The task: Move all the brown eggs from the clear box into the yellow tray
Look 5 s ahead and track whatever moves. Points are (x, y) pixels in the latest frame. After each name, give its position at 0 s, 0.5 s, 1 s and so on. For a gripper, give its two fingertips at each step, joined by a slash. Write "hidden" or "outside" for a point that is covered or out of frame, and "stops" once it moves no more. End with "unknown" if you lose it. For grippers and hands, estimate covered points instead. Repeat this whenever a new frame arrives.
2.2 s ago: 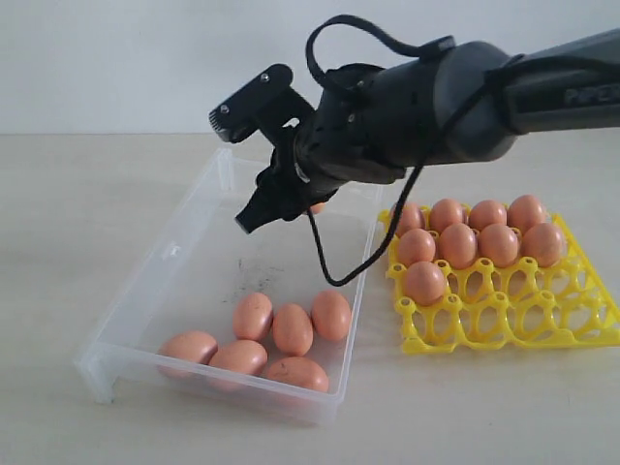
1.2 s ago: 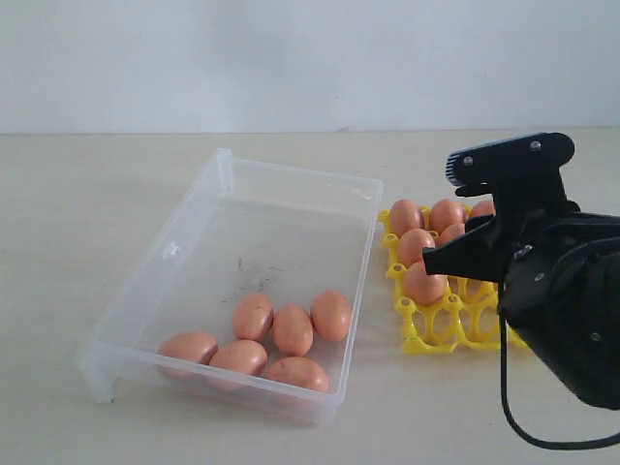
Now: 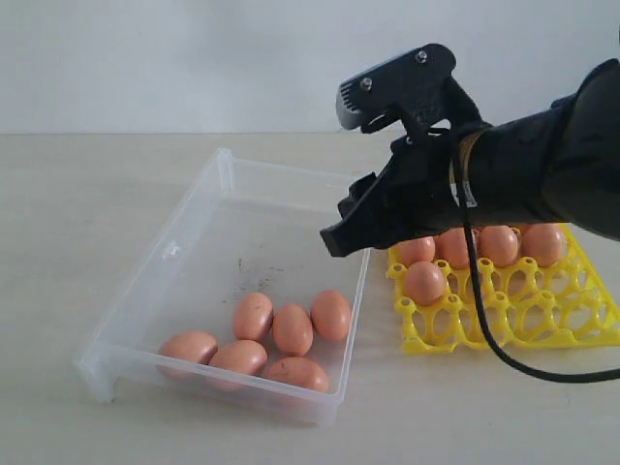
brown egg: hidden hidden (492, 258) (487, 249) (478, 235) (471, 254) (465, 260) (468, 266) (471, 279) stops
robot's right gripper: (347, 215)/(383, 193) (455, 207)/(494, 195) (468, 226)/(508, 213) (456, 251)/(494, 237) (450, 231)/(487, 217) (444, 256)/(479, 242) (439, 257)/(473, 244) (442, 255)/(477, 242) (437, 256)/(483, 239) (356, 198)/(398, 173) (258, 225)/(306, 198)

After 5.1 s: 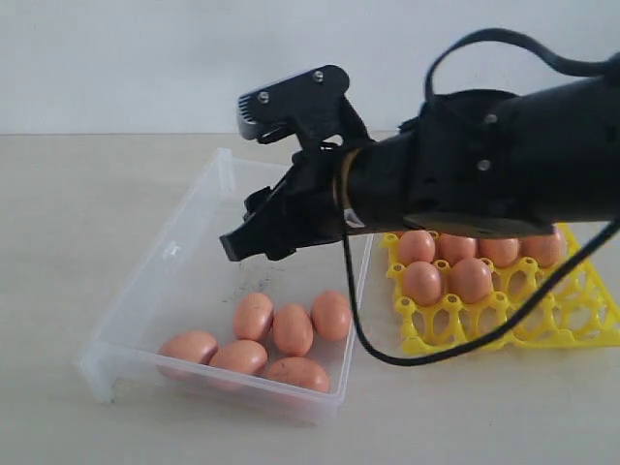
brown egg: (253, 317) (252, 317) (252, 318) (251, 319) (259, 319) hidden hidden hidden hidden hidden (572, 232)
robot's right gripper: (250, 225)/(299, 199) (212, 279)/(268, 272) (215, 310)/(269, 305) (219, 315)/(270, 308) (228, 324)/(274, 306) (235, 319)/(271, 295) (219, 211)/(258, 186) (382, 156)/(429, 134) (531, 234)/(589, 220) (530, 243)/(584, 226) (477, 244)/(524, 221)

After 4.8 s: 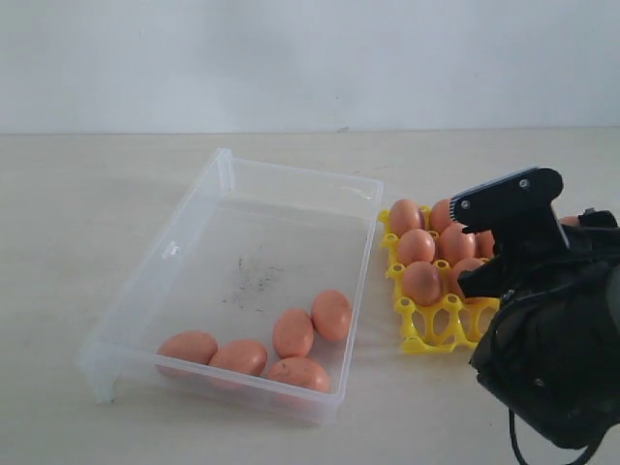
brown egg: (572, 232) hidden hidden (581, 228) (546, 240) (604, 217) hidden hidden hidden hidden hidden
robot's right gripper: (533, 237)/(586, 221) (559, 118)/(615, 73) (462, 239)/(504, 215) (515, 219)/(560, 204) (512, 237)/(558, 216) (562, 217)/(615, 201) (503, 239)/(546, 215) (495, 249)/(537, 226) (494, 249)/(537, 228) (480, 258)/(520, 234) (481, 260)/(520, 236)

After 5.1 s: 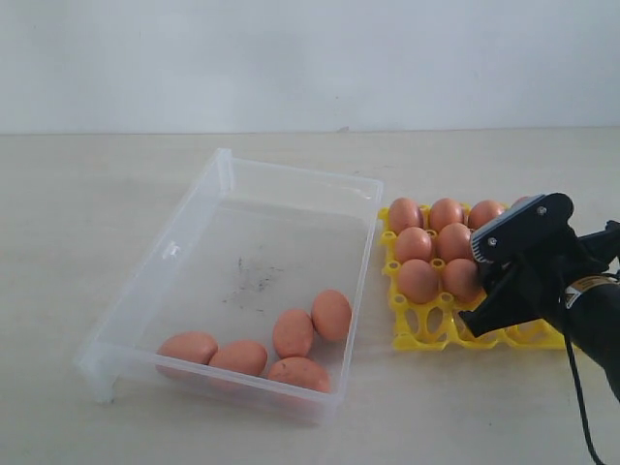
brown egg: (463, 280) (460, 280) (450, 278) stops
robot's right gripper: (480, 264)/(519, 239) (477, 270)/(524, 240) (470, 256)/(535, 223) (443, 236)/(509, 207) (283, 223)/(342, 199) (204, 258)/(241, 244) (280, 179)/(281, 179) (500, 191)/(500, 190) (298, 249)/(298, 249) (264, 298)/(316, 282) (257, 312)/(309, 299)

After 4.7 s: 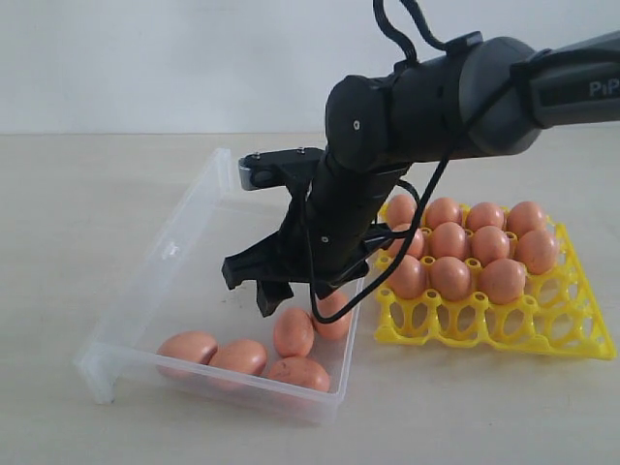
brown egg: (294, 334) (289, 333) (298, 332) (306, 332) hidden hidden hidden (608, 207) hidden hidden hidden
brown egg: (331, 315) (331, 315) (337, 310) (343, 307) (342, 301) (341, 295) stops
robot's right gripper: (262, 306)/(312, 292) (248, 332)/(300, 317) (268, 343)/(317, 325) (277, 345)/(312, 331) (266, 268)/(297, 246) (268, 173)/(304, 152) (471, 131)/(521, 112) (578, 220)/outside (618, 184)/outside (575, 281)/(612, 242) (445, 171)/(490, 152)

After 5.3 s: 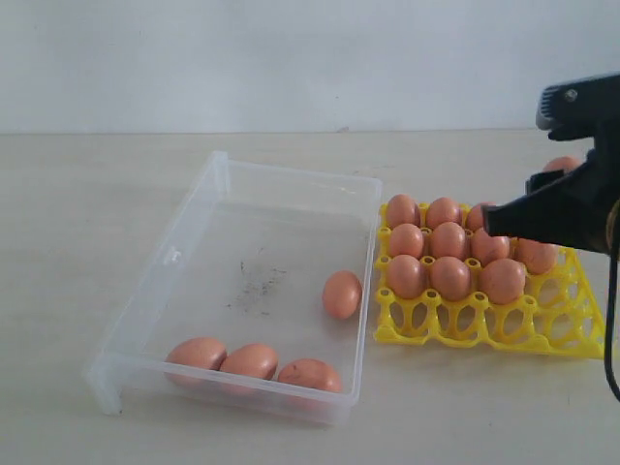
brown egg: (564, 176) (600, 213) (585, 235) hidden hidden hidden hidden hidden (592, 203) (581, 239) (562, 264)
robot's right gripper: (528, 193)/(578, 185) (564, 227)/(617, 221) (558, 252)/(607, 241) (568, 258)/(617, 250) outside (483, 277)/(511, 246) (421, 223)/(453, 206) (532, 151)/(575, 143) (555, 208)/(599, 202) (548, 244)/(589, 240) (532, 259)/(570, 256)

